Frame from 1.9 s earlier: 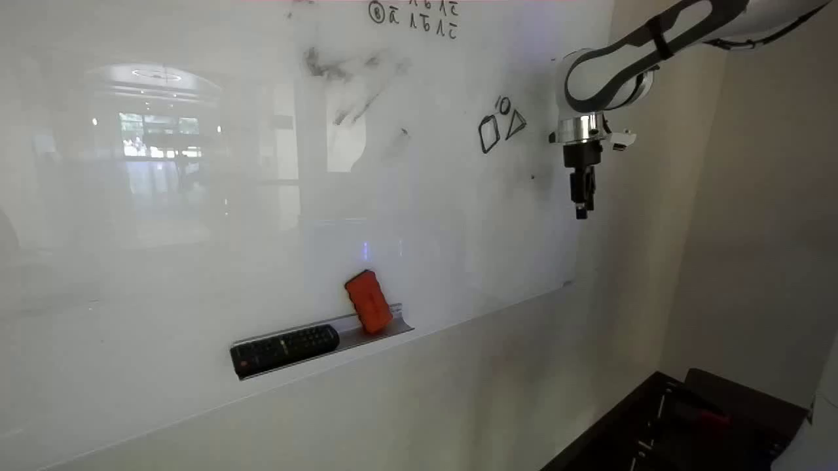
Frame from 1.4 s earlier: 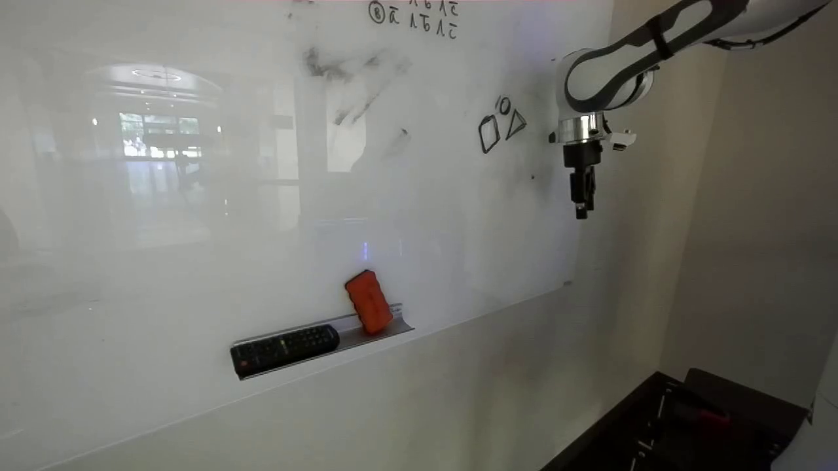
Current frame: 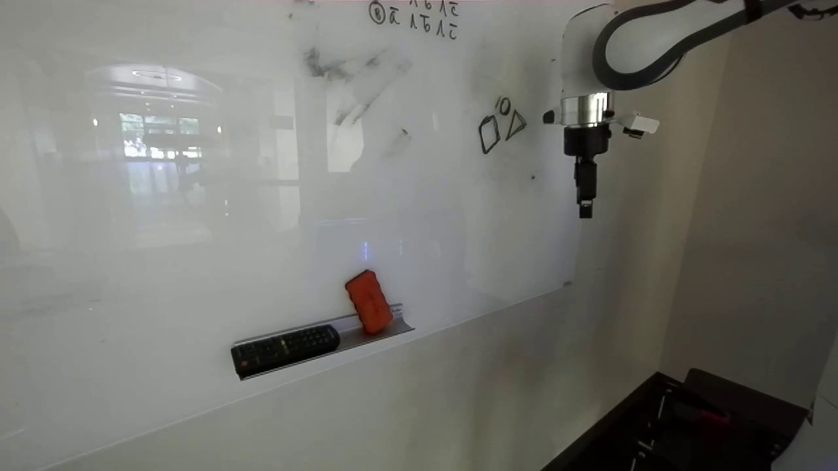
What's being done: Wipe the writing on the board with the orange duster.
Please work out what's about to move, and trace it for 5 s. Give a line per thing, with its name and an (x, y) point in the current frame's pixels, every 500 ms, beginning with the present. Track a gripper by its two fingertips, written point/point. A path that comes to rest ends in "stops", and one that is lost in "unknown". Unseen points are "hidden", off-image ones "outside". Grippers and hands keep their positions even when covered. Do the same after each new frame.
gripper: (580, 204)/(584, 217) (525, 206)/(525, 218) (507, 218)/(507, 237) (491, 225)/(484, 248) (473, 242)/(458, 277) (460, 253)/(442, 293) (457, 256)/(439, 295) (462, 235)/(431, 273) (452, 245)/(425, 281) (450, 248)/(423, 285) (438, 264)/(410, 300)

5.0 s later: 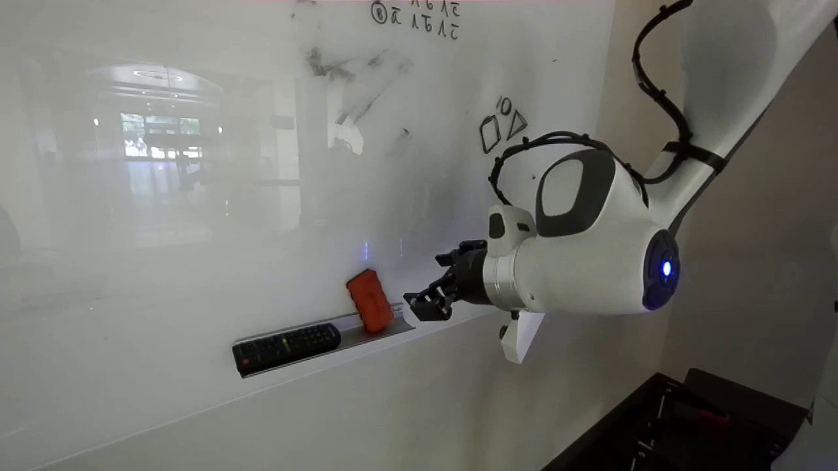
gripper: (438, 264)/(410, 300) (434, 278)/(404, 313) (428, 286)/(399, 323) (427, 280)/(398, 315) (422, 279)/(392, 312) (422, 280)/(392, 314) (421, 279)/(389, 311) (412, 288)/(380, 317) (408, 286)/(374, 314) (413, 290)/(378, 316) (406, 296)/(370, 321)

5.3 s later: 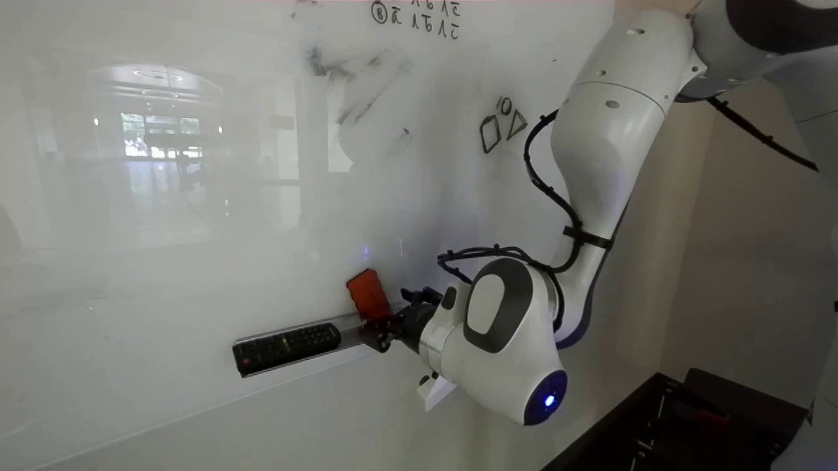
orange duster: (369, 302) (369, 302) (369, 302) (369, 302) (369, 301) (369, 301) (385, 293) (420, 260) (443, 224) (445, 222) (447, 214)
gripper: (403, 296)/(365, 319) (397, 299)/(358, 320) (394, 301)/(354, 323) (396, 301)/(357, 324) (393, 299)/(358, 322) (385, 300)/(363, 315) (394, 297)/(371, 312) (437, 263)/(414, 278) (460, 221)/(438, 232) (459, 231)/(437, 243) (458, 222)/(436, 234)

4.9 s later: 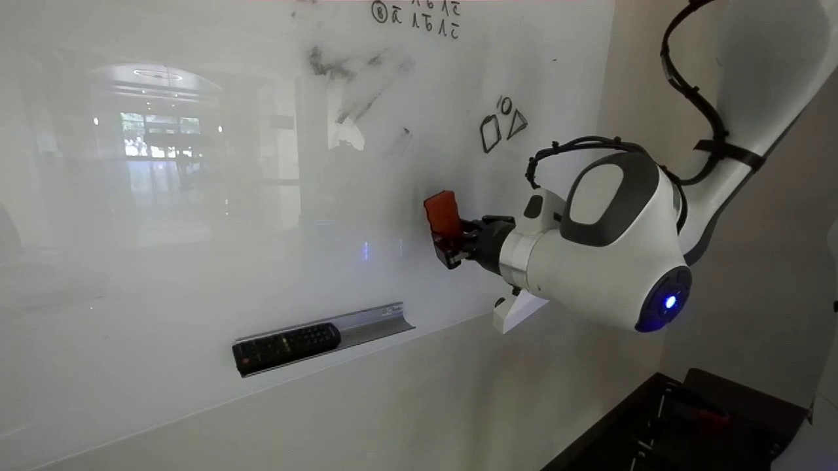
orange duster: (444, 224) (469, 152) (508, 110) (524, 112) (540, 115) (534, 113) (529, 110) (527, 111) (527, 114) (520, 117) (508, 119)
gripper: (458, 227)/(436, 239) (480, 159)/(456, 166) (519, 117)/(498, 121) (536, 110)/(515, 113) (549, 122)/(529, 123) (540, 120)/(522, 120) (535, 112)/(520, 113) (533, 116)/(519, 117) (538, 123)/(524, 124) (529, 123)/(516, 122) (522, 122)/(510, 121)

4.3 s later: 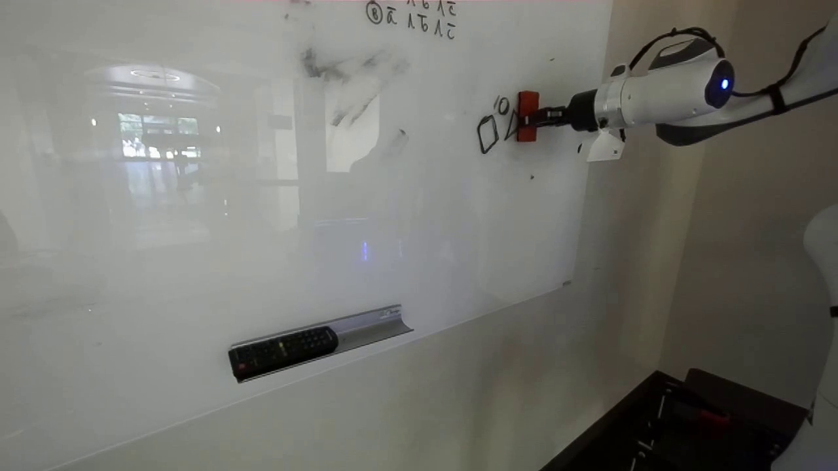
orange duster: (526, 116) (514, 118) (501, 119) (487, 122) (465, 133) (457, 144) (487, 141) (507, 141) (483, 158) (473, 165) (454, 187)
gripper: (533, 123)/(520, 123) (526, 122)/(513, 120) (515, 124)/(502, 123) (492, 129)/(479, 128) (466, 143)/(453, 144) (458, 152)/(444, 156) (493, 149)/(478, 152) (516, 145)/(500, 147) (484, 165)/(468, 168) (480, 171)/(465, 174) (469, 189)/(452, 191)

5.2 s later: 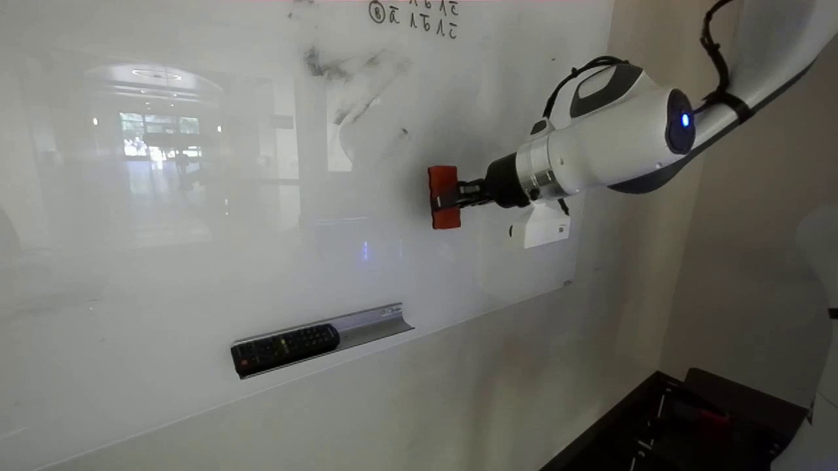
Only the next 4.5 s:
orange duster: (444, 198) (414, 235) (391, 270) (383, 291) (375, 301) stops
gripper: (453, 206)/(434, 207) (416, 258)/(395, 261) (404, 270)/(382, 273) (393, 301)/(371, 307) (388, 304)/(366, 312) (388, 305)/(365, 313) (384, 305)/(362, 313) (390, 308)/(351, 322) (388, 311)/(346, 320) (414, 293)/(370, 299)

